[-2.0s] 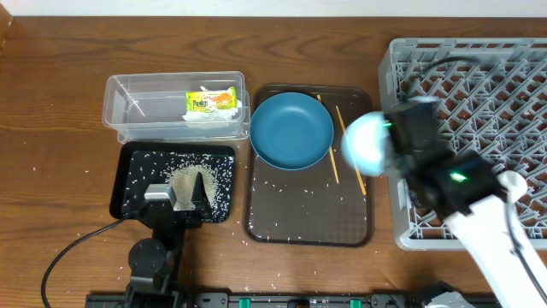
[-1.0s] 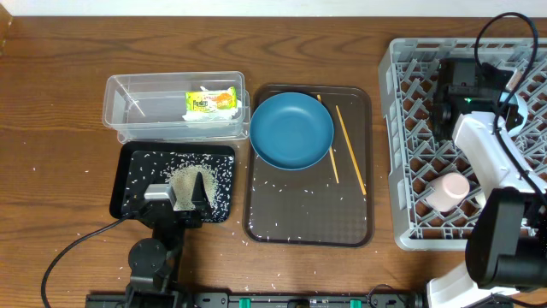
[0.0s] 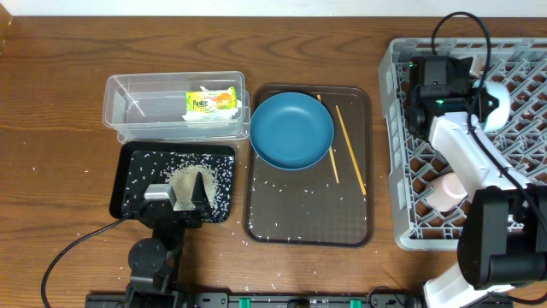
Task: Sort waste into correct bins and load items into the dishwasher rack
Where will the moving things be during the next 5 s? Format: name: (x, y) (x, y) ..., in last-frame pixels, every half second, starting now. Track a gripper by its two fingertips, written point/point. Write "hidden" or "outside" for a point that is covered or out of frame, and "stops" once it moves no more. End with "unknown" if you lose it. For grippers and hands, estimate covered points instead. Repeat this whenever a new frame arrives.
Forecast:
small light blue bowl: (491, 106) (464, 116) (462, 119) (462, 119) (462, 119) (462, 119) (462, 119) (462, 119) hidden hidden hidden
dark blue plate: (291, 131) (291, 131) (291, 131) (293, 131) (296, 131) hidden hidden (535, 99) (482, 105) (465, 108) (451, 110)
right gripper: (493, 99)/(497, 105) (422, 110)/(434, 113) (335, 124)/(356, 124) (325, 131)/(337, 133) (330, 131)/(338, 133) (410, 110)/(416, 113) (538, 75)/(544, 80) (537, 71)/(543, 77) (509, 71)/(515, 77) (407, 111)/(421, 113) (325, 143)/(344, 142)

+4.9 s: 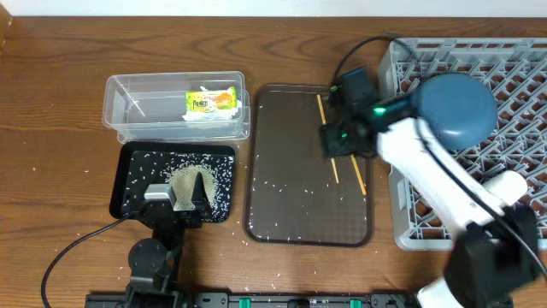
wooden chopstick: (327, 139) (327, 139) (382, 109) (409, 111) (406, 125) stops
wooden chopstick: (350, 150) (350, 150) (350, 150) (350, 150) (350, 150) (350, 150) (361, 144) (417, 107) (412, 127) (408, 144) (408, 144)
right gripper: (326, 144)/(347, 142) (323, 142)/(330, 142) (378, 123)/(384, 123) (408, 115)/(418, 115) (374, 126)/(388, 125) (340, 139)/(352, 137) (356, 136)/(362, 136) (414, 110)/(423, 110) (412, 130)/(437, 132) (411, 151)/(453, 152) (417, 179)/(475, 164)

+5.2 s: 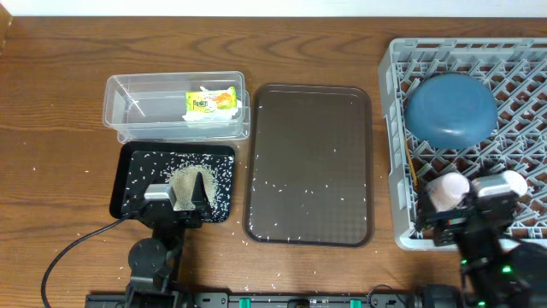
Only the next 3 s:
right gripper: (419, 190)/(484, 169) (399, 186)/(454, 175) (393, 178)/(448, 169) stops

